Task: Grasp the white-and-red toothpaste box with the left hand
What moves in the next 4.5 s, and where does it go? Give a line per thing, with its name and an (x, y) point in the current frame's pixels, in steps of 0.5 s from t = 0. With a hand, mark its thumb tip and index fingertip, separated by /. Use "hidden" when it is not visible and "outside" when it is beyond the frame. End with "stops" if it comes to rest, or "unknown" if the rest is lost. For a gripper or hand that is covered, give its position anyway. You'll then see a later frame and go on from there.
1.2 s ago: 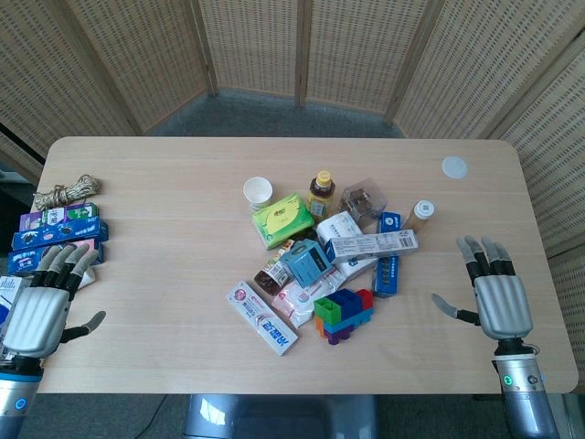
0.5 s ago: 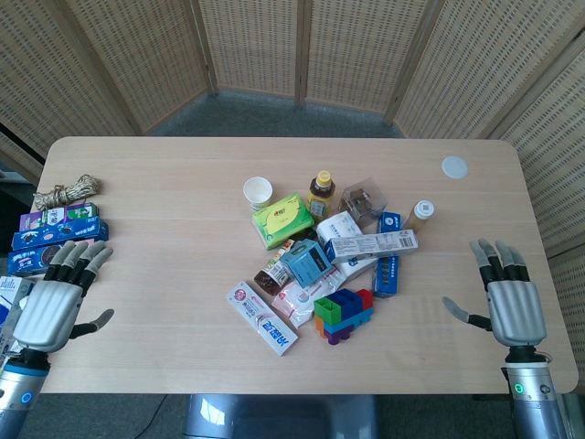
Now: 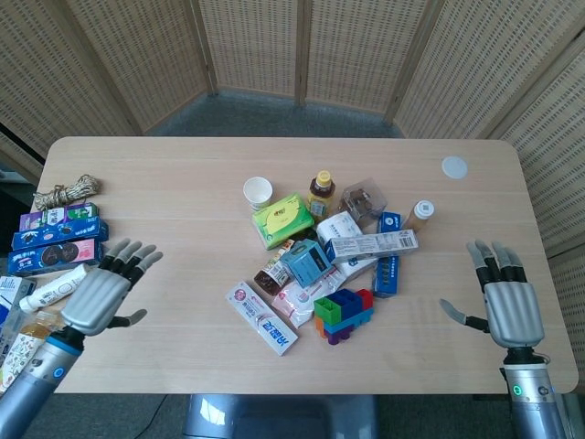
white-and-red toothpaste box: (261, 318) (261, 318) (261, 318) (261, 319) (261, 320) (256, 329) (247, 324) (225, 295) (188, 249) (189, 240)
left robot hand: (145, 311)/(162, 253) (199, 324)/(228, 277) (227, 335)/(258, 294) (237, 340)/(266, 301) (241, 341)/(267, 306) (236, 344)/(256, 313) (230, 338)/(247, 306) (211, 312)/(224, 276) (178, 271)/(184, 229) (180, 263)/(183, 219)
right robot hand: (441, 300)/(469, 243) (450, 303)/(481, 246) (458, 304)/(490, 247) (464, 305)/(496, 248) (467, 305)/(500, 249) (464, 305)/(497, 248) (461, 305)/(494, 247) (455, 305)/(486, 246) (447, 304)/(476, 246) (455, 309)/(484, 252)

